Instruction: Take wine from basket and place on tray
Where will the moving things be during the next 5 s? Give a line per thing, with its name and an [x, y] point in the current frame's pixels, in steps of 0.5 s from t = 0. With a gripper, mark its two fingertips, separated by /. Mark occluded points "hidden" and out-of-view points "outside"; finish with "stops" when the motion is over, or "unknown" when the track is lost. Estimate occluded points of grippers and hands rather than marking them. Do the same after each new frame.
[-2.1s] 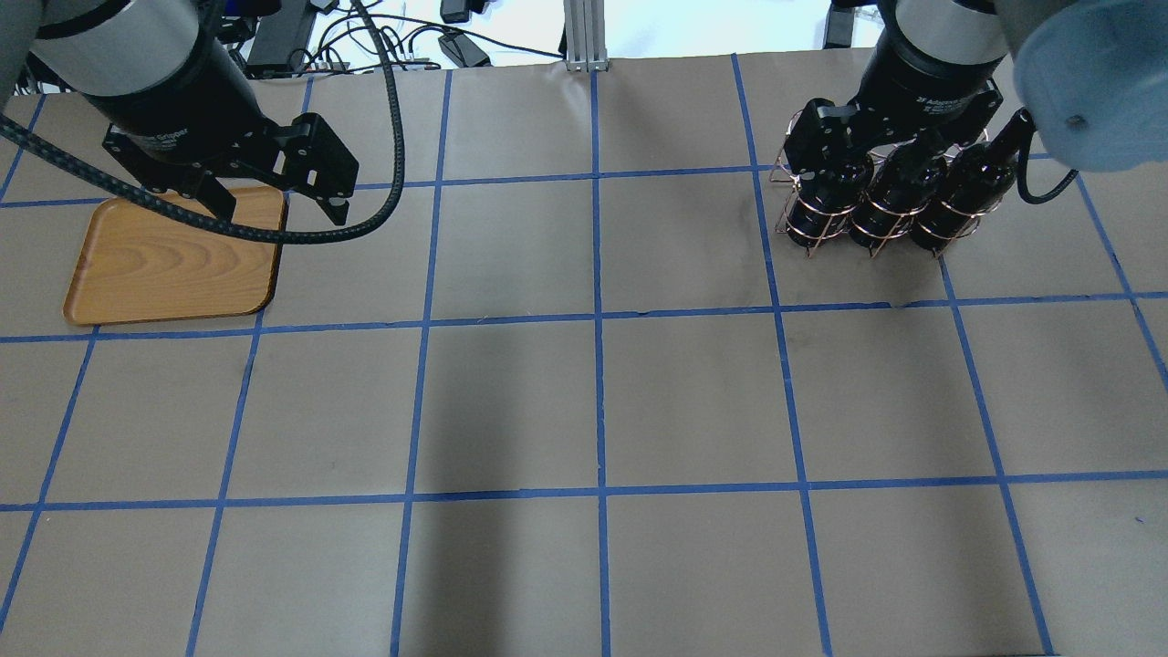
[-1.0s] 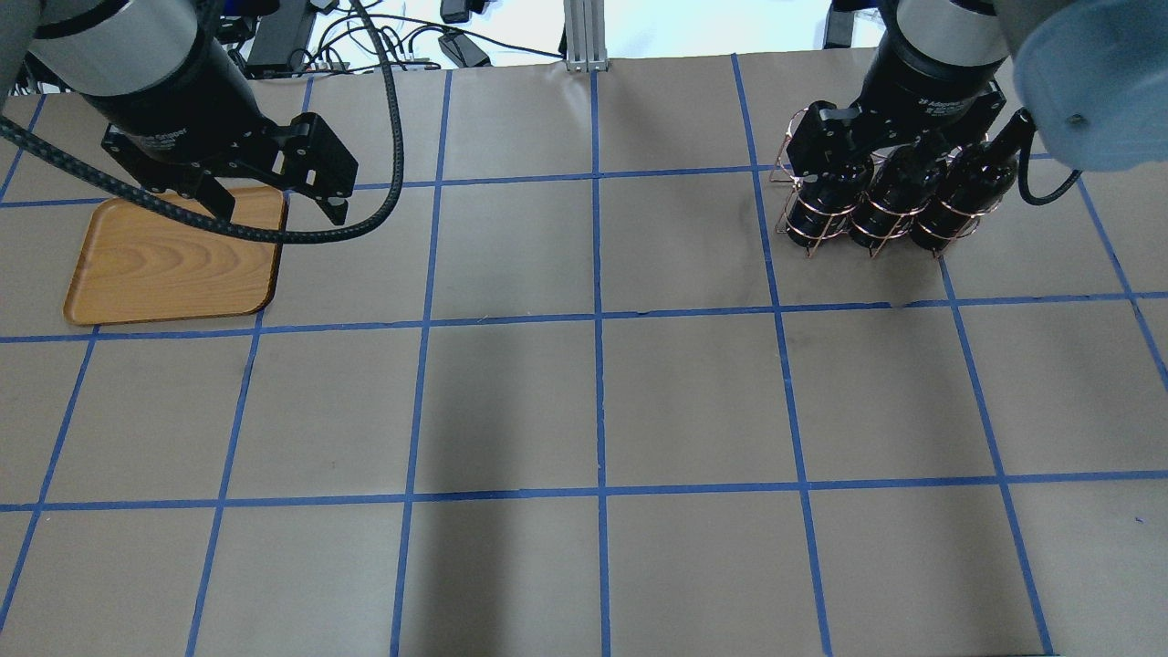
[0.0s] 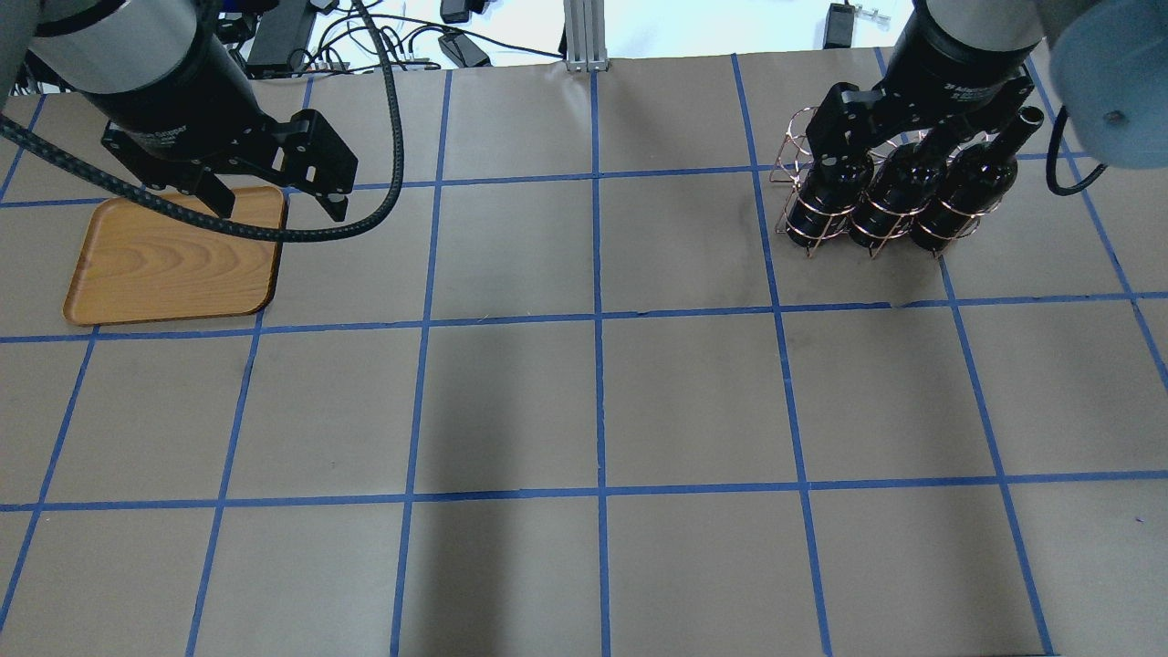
robot's right gripper: [864, 158]/[955, 149] [926, 136]/[1011, 122] [913, 138]/[989, 123] [911, 148]/[978, 135] [918, 153]/[980, 142] [917, 148]/[977, 138] [911, 145]/[964, 138] [915, 146]/[953, 141] [919, 144]/[947, 140] [921, 139]/[946, 135] [925, 130]/[951, 126]

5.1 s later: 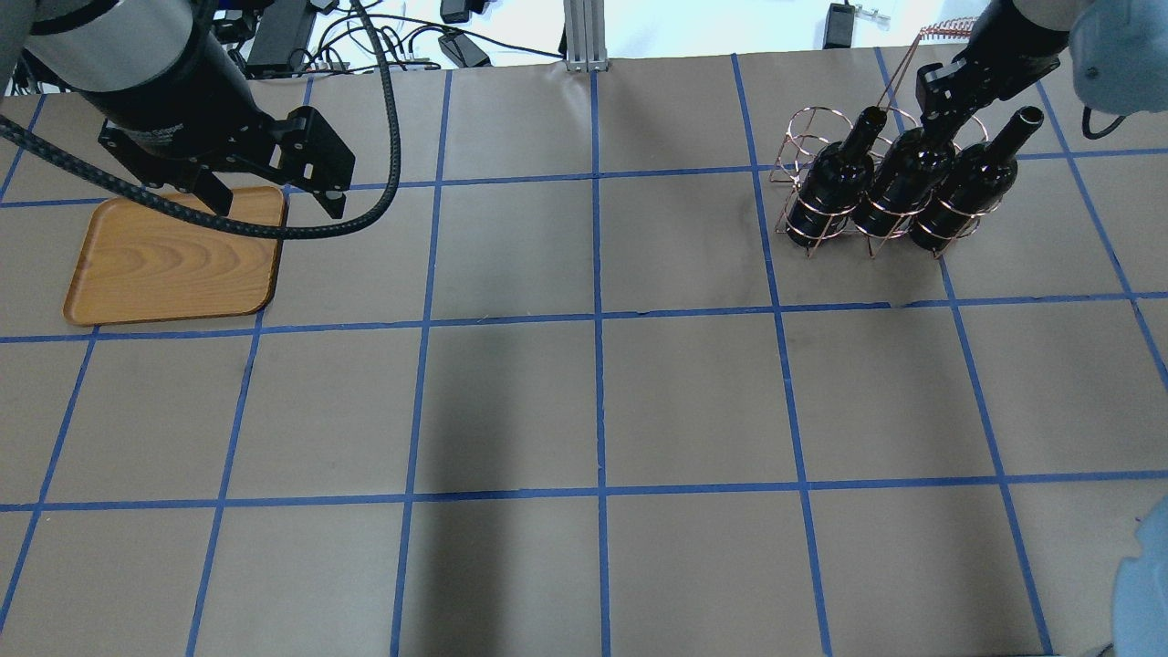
dark wine bottle: [909, 175] [913, 174] [932, 181] [950, 190] [919, 202] [805, 218] [665, 253] [586, 300] [524, 350] [512, 369] [511, 372]
copper wire basket: [889, 170] [890, 171] [896, 189] [902, 206] stops
dark wine bottle: [969, 188] [971, 191] [973, 217] [975, 241] stops
robot's left gripper: [231, 205]/[336, 207] [231, 205]/[336, 207] [231, 205]/[335, 207] [231, 205]/[335, 207] [231, 205]/[335, 208] [214, 204]/[318, 205] [159, 204]/[261, 203] [112, 196]/[216, 191] [85, 195]/[190, 189] stops
robot's right gripper: [927, 128]/[952, 124] [933, 123]/[958, 119] [956, 118]/[984, 114] [979, 121]/[1008, 117] [958, 131]/[990, 129] [821, 143]/[854, 143] [665, 177]/[695, 180] [546, 242]/[574, 246] [508, 287]/[536, 291] [509, 299]/[537, 304] [481, 276]/[558, 290]

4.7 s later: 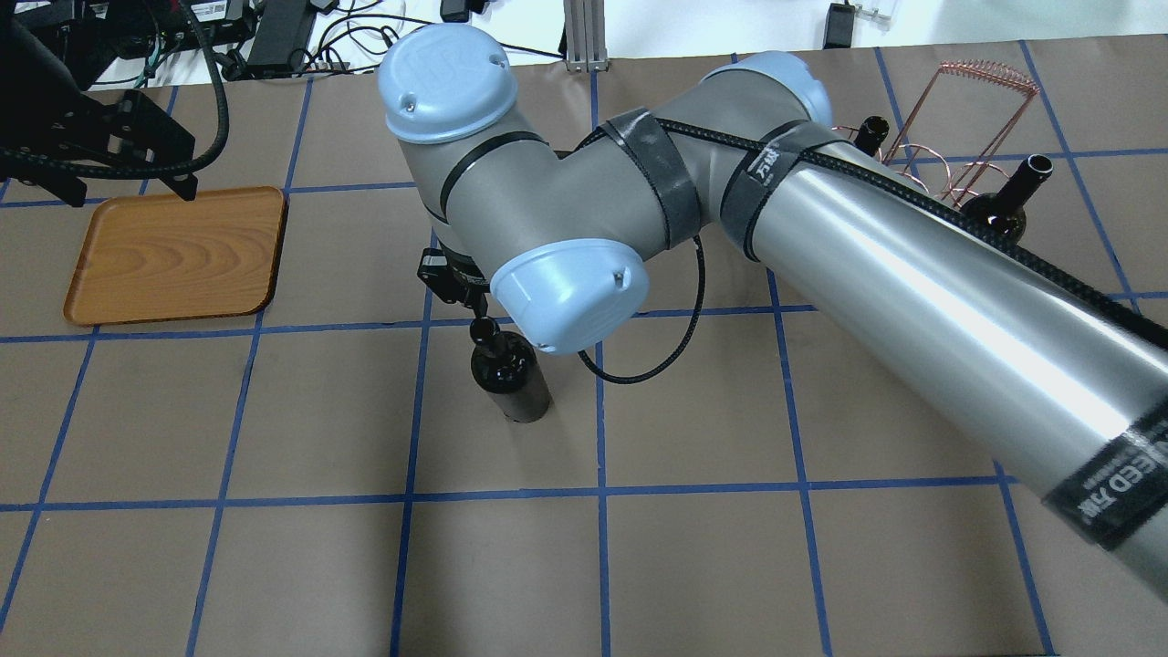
dark wine bottle: [511, 372] [511, 372] [512, 371] [513, 370] [513, 370] [513, 370] [513, 370] [513, 370] [512, 370] [507, 356] [473, 310]
robot's left gripper: [83, 195]/[187, 189] [81, 196]/[186, 190] [105, 200]/[209, 191] [258, 254]/[360, 237] [354, 322]/[452, 301] [410, 334]/[500, 316] [437, 336]/[520, 321] [449, 335]/[517, 323] [467, 338]/[510, 330] [473, 327]/[502, 323] [441, 272]/[471, 268]
robot's right gripper: [503, 297]/[541, 303] [484, 258]/[565, 275] [605, 162]/[690, 182] [730, 139]/[819, 140] [763, 161]/[852, 152] [792, 166]/[881, 155] [803, 163]/[891, 155] stops

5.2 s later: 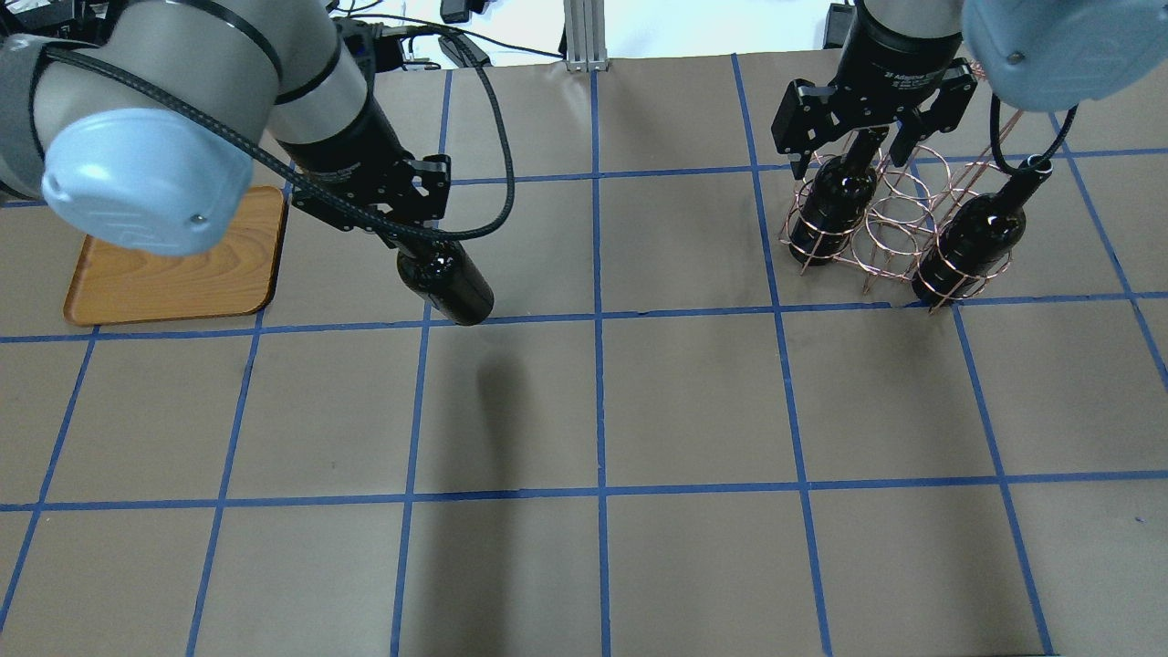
dark wine bottle: [442, 277] [311, 234] [193, 222] [126, 208] [107, 203] stops
robot's left gripper: [396, 240]/[426, 236] [240, 187]/[270, 183] [99, 172]/[129, 170] [35, 160]/[64, 160] [13, 157]/[39, 157] [18, 162]/[44, 161] [22, 164]/[47, 163] [22, 165]/[47, 163] [12, 169]/[37, 168] [10, 170]/[38, 169] outside/[44, 166]
robot's right gripper: [803, 167]/[891, 159] [805, 165]/[894, 157] [804, 145]/[892, 137] [804, 143]/[891, 135] [800, 143]/[888, 135] stops

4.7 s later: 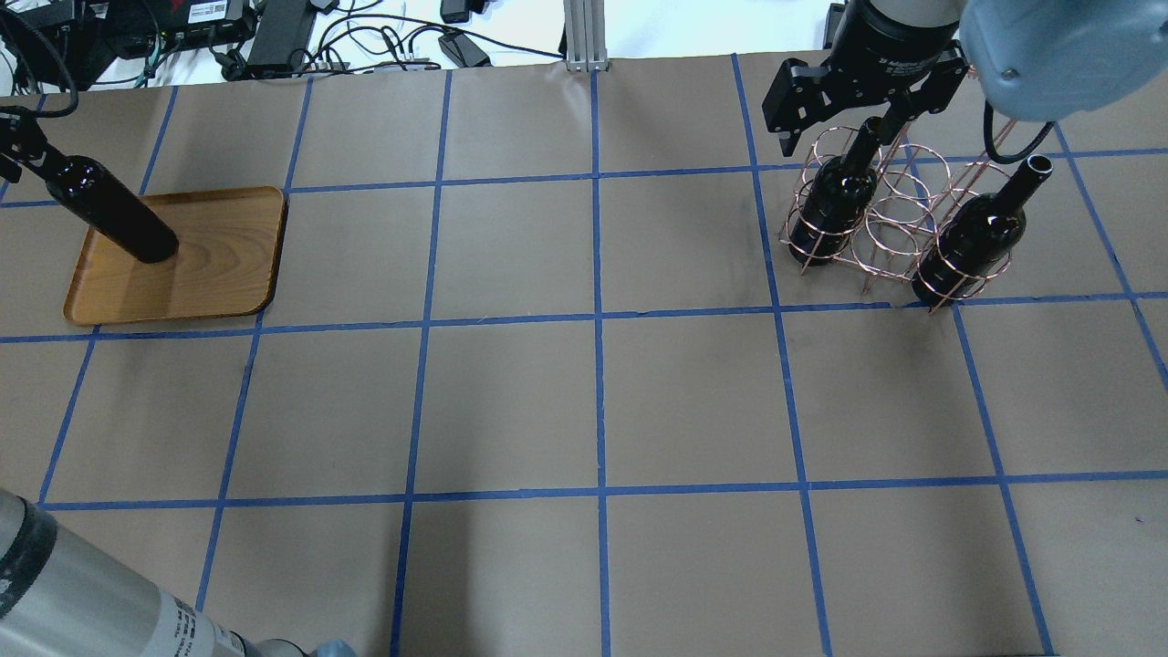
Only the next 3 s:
robot's left gripper: [9, 170]/[39, 168] outside/[43, 165] outside/[58, 161] [107, 141]/[175, 143] [242, 143]/[321, 143] [281, 165]/[379, 167] [279, 188]/[382, 191]

